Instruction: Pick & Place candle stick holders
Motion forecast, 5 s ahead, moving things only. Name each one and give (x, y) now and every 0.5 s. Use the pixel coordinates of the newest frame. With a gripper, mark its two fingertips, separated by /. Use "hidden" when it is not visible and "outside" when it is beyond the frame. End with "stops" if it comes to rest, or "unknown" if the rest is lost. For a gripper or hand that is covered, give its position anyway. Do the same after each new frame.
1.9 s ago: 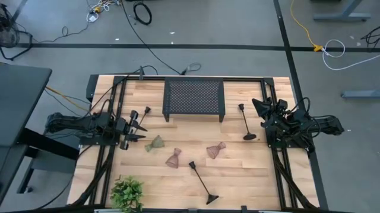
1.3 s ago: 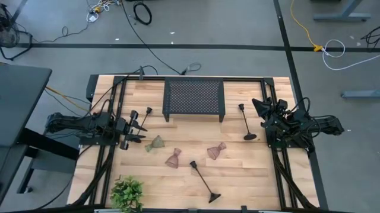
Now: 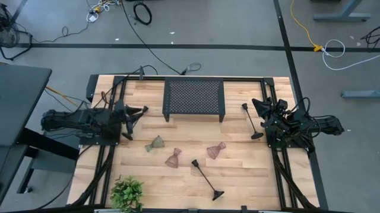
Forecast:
black metal candlestick holder: (136, 123) (137, 124) (140, 125) (141, 125) (138, 124) (134, 119) (140, 103) (157, 91) (172, 83) (182, 74) (180, 75)
robot's left gripper: (143, 110)/(144, 114) (136, 115)/(139, 117) (135, 122)/(138, 124) (140, 123)/(144, 125) (140, 125)/(143, 127) (136, 121)/(136, 121) (140, 101)/(140, 101) (164, 87)/(164, 87) (181, 81)/(181, 81) (188, 72)/(188, 72) (195, 70)/(195, 70)

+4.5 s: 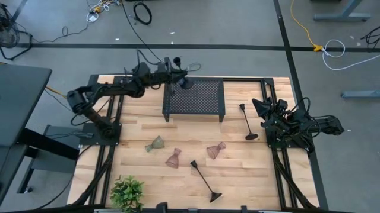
black metal candlestick holder: (182, 74) (180, 75) (177, 76) (173, 74) stops
robot's left gripper: (188, 72)/(188, 72) (195, 70)/(195, 70) (183, 75)/(183, 75) (177, 73)/(177, 73) (178, 73)/(178, 73) (178, 74)/(179, 75) (178, 73)/(179, 75) (177, 69)/(179, 76) (172, 70)/(174, 78) (164, 77)/(166, 85) (170, 102)/(168, 110)

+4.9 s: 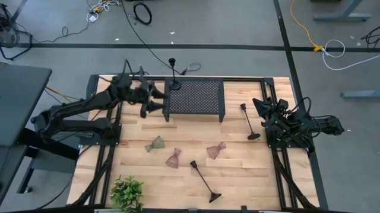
black metal candlestick holder: (249, 123) (248, 123) (250, 123) (250, 123) (251, 123) (250, 123) (249, 123) (248, 117) (249, 102) (245, 88) (224, 88)
robot's left gripper: (169, 98)/(167, 106) (172, 109)/(170, 117) (172, 113)/(171, 122) (173, 116)/(171, 126) stops
robot's right gripper: (253, 99)/(253, 99) (253, 105)/(253, 104) (238, 121)/(238, 120) (247, 127)/(250, 125) (247, 125)/(251, 123) (242, 122)/(248, 119) (242, 120)/(247, 117) (243, 118)/(243, 117) (243, 102)/(243, 102) (240, 81)/(240, 81) (221, 85)/(221, 84)

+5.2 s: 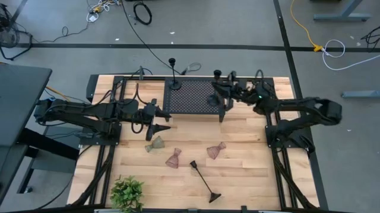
black metal candlestick holder: (215, 88) (203, 81) (198, 76) (197, 74) (195, 72) (194, 72) (194, 74) stops
robot's right gripper: (211, 83)/(211, 83) (200, 76)/(200, 76) (194, 71)/(194, 71) (190, 68)/(190, 68) (191, 66)/(191, 66) (189, 68)/(190, 67) (188, 74)/(188, 71) (192, 78)/(191, 73) (197, 75)/(195, 71) (207, 83)/(203, 81) (218, 107)/(212, 104)

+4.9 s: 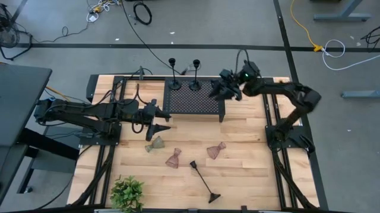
black metal candlestick holder: (205, 182) (205, 182) (205, 182) (205, 182) (205, 182) (205, 182) (205, 182) (210, 178) (208, 180) (204, 155) (211, 132)
pink glass candle holder: (216, 150) (216, 150) (216, 150) (216, 150) (216, 150) (215, 149) (213, 144) (212, 141) (213, 143) (214, 148) (217, 152)
robot's right gripper: (214, 101)/(209, 98) (219, 132)/(214, 128) (217, 158)/(217, 155) (212, 190)/(213, 185) (205, 187)/(207, 182) (201, 178)/(204, 174) (199, 180)/(202, 176) (200, 178)/(200, 177) (197, 180)/(197, 180) (195, 150)/(195, 150) (205, 124)/(205, 124)

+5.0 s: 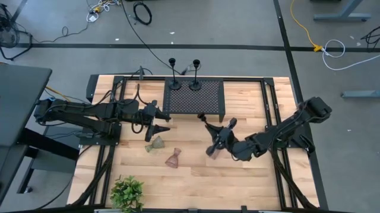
black metal candlestick holder: (211, 132) (229, 117) (233, 101) (226, 84) (218, 76) (214, 75) stops
pink glass candle holder: (217, 152) (218, 154) (219, 154) (218, 153) (216, 150) (214, 148) (213, 145) (213, 144) (213, 146) (214, 148) (216, 150)
robot's right gripper: (205, 124)/(205, 124) (224, 111)/(224, 111) (230, 94)/(230, 94) (216, 79)/(216, 79) (213, 73)/(213, 73) (211, 69)/(211, 69) (211, 68)/(211, 68) (208, 68)/(208, 68) (206, 70)/(207, 68) (205, 73)/(206, 70) (207, 74)/(207, 68)

